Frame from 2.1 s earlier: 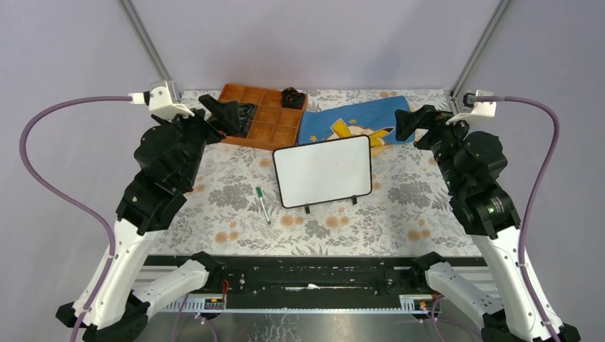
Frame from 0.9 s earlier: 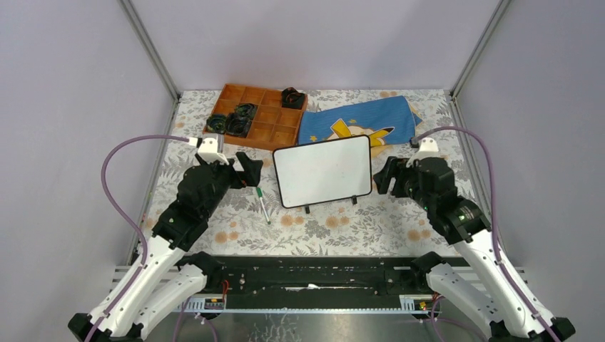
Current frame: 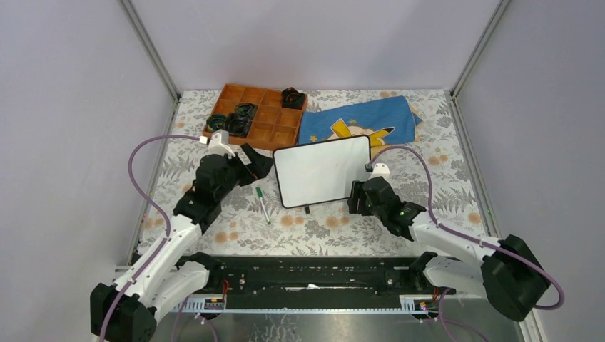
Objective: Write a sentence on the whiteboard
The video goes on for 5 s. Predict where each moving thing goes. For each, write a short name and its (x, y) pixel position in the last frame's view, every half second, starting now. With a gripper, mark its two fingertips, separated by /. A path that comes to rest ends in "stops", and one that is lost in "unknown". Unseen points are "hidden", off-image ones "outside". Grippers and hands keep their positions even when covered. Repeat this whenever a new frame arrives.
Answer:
robot's left gripper: (254, 166)/(273, 159) (263, 165)/(279, 159) (265, 169)/(280, 162) (255, 170)/(271, 162) (258, 171)/(273, 163) (260, 168)/(266, 164) (270, 172)/(274, 170) (279, 175)/(280, 175) (282, 176)/(284, 176) (259, 177)/(277, 169) (245, 165)/(268, 158)

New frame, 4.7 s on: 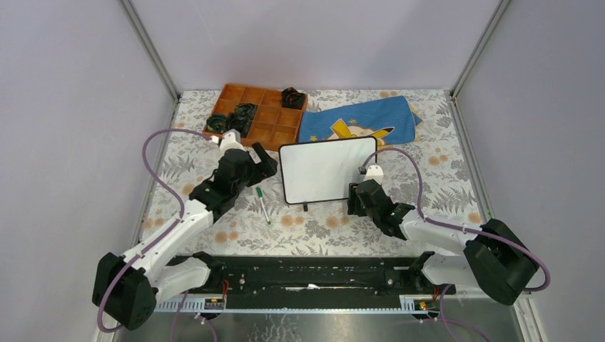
white marker pen: (263, 206) (263, 206) (263, 206) (263, 206) (263, 206) (263, 206) (263, 206) (265, 205) (266, 203) (274, 197) (309, 193)
green marker cap: (259, 192) (259, 192) (259, 192) hidden hidden hidden hidden hidden hidden hidden (302, 175)
robot's left gripper: (254, 171)/(275, 162) (231, 160)/(257, 154) (186, 167)/(212, 155) (169, 175)/(192, 158) (173, 174)/(196, 158) (178, 172)/(202, 157) (180, 172)/(203, 157) (180, 172)/(204, 157) (181, 171)/(205, 157) (187, 169)/(211, 156) (232, 156)/(253, 156)
robot's right gripper: (348, 202)/(362, 201) (341, 206)/(357, 202) (283, 205)/(295, 199) (247, 209)/(257, 203) (252, 199)/(261, 195) (259, 203)/(268, 199) (262, 204)/(268, 201) (265, 203)/(267, 202) (265, 203)/(267, 203) (260, 191)/(262, 191) (307, 190)/(308, 189)

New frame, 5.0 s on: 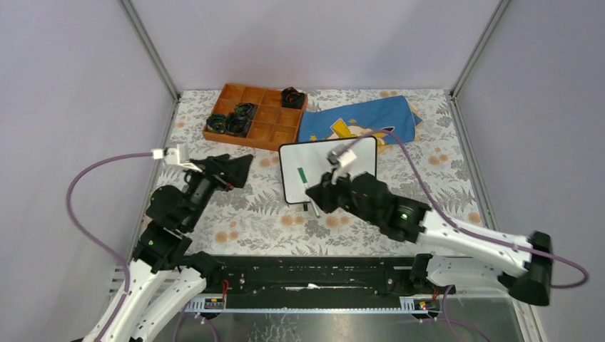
white marker pen: (309, 193) (319, 196) (312, 198) (308, 199) (305, 201) (302, 204) (299, 209) (298, 210) (299, 210) (303, 214) (307, 219)
green marker cap: (302, 175) (315, 178) (306, 180) (303, 180) (300, 180) (297, 183) (293, 187) (290, 187) (290, 187) (285, 178) (279, 167)
robot's left gripper: (233, 156)/(254, 156) (297, 166)/(302, 176) (306, 177)/(307, 185) (309, 181)/(309, 184) (309, 181)/(310, 182) (305, 185)/(305, 187) (302, 190)/(301, 192) (299, 189)/(299, 191) (299, 188)/(298, 189) (299, 186)/(298, 188) (289, 168)/(289, 169)
robot's right gripper: (307, 190)/(309, 189) (318, 193)/(319, 192) (308, 196)/(309, 195) (304, 196)/(305, 195) (304, 197)/(306, 194) (296, 212)/(305, 199) (289, 208)/(293, 199) (290, 204)/(290, 204) (291, 205)/(291, 205) (292, 203)/(292, 203) (298, 211)/(298, 211)

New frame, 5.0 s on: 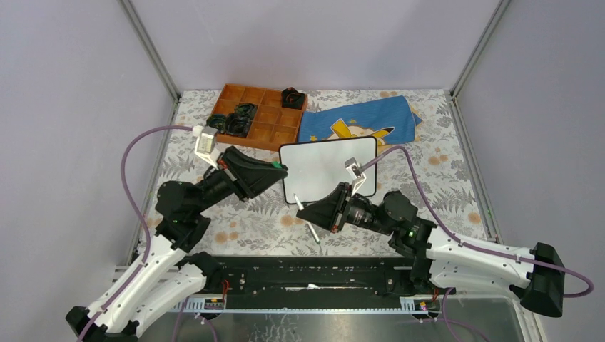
white marker pen: (307, 219) (340, 202) (350, 205) (356, 207) (356, 206) (355, 207) (350, 208) (329, 212) (310, 214) (305, 214) (304, 214)
green marker cap: (279, 166) (255, 146) hidden hidden hidden (268, 201) (268, 201) hidden hidden hidden hidden
robot's left gripper: (288, 167)/(288, 169) (262, 152)/(264, 152) (256, 190)/(259, 189) (261, 201)/(263, 200) (260, 202)/(265, 201) (259, 202)/(268, 200) (248, 169)/(263, 166) (283, 164)/(290, 172) (297, 185)/(297, 199) (298, 191)/(298, 197) (299, 195)/(299, 197)
robot's right gripper: (298, 211)/(298, 211) (336, 191)/(336, 191) (348, 198)/(348, 198) (350, 198)/(350, 198) (349, 198)/(349, 198) (349, 198)/(349, 198) (345, 200)/(345, 200) (321, 205)/(321, 205) (300, 207)/(300, 207) (295, 207)/(295, 207) (295, 207)/(295, 207)

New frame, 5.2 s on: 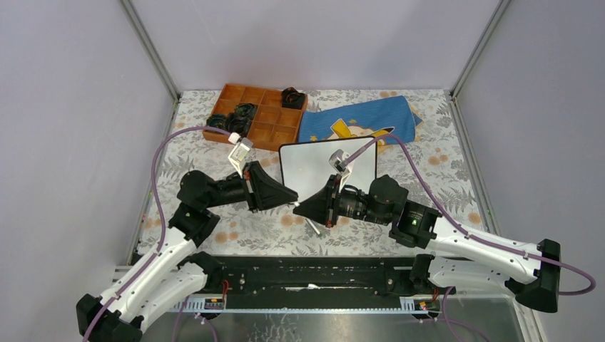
white marker pen: (303, 214) (305, 207) (305, 201) (305, 196) (303, 198) (309, 212) (311, 217) (312, 217) (310, 211) (313, 184) (311, 184)
robot's left gripper: (299, 197)/(299, 197) (296, 187)/(296, 187) (292, 178)/(292, 178) (291, 177)/(291, 177) (292, 176)/(291, 192) (297, 193)/(292, 212) (297, 201)/(293, 217) (296, 209)/(295, 215) (295, 210)/(295, 210) (295, 186)/(295, 186) (292, 187)/(292, 187)
robot's right gripper: (295, 207)/(295, 207) (290, 212)/(296, 201) (297, 208)/(300, 201) (302, 203)/(303, 200) (305, 209)/(305, 208) (314, 222)/(314, 220) (316, 224)/(316, 223) (313, 224)/(314, 222) (310, 231)/(313, 212) (307, 208)/(313, 189) (297, 199)/(303, 184)

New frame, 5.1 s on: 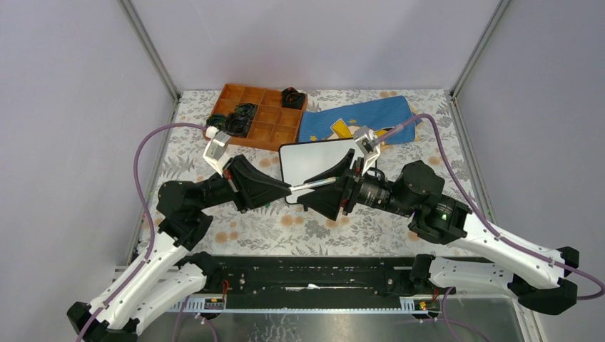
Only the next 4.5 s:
white marker pen: (311, 184) (311, 190) (311, 195) (310, 197) (310, 199) (310, 200) (311, 201) (310, 200) (309, 200) (313, 194)
robot's left gripper: (292, 189)/(292, 189) (293, 193)/(293, 193) (293, 196)/(293, 196) (292, 198)/(292, 198) (293, 198)/(293, 198) (293, 199)/(293, 199) (293, 201)/(293, 201) (293, 199)/(293, 199) (291, 200)/(291, 200) (293, 195)/(291, 203)
robot's right gripper: (298, 197)/(304, 182) (301, 193)/(305, 185) (299, 195)/(301, 189) (299, 196)/(300, 194) stops

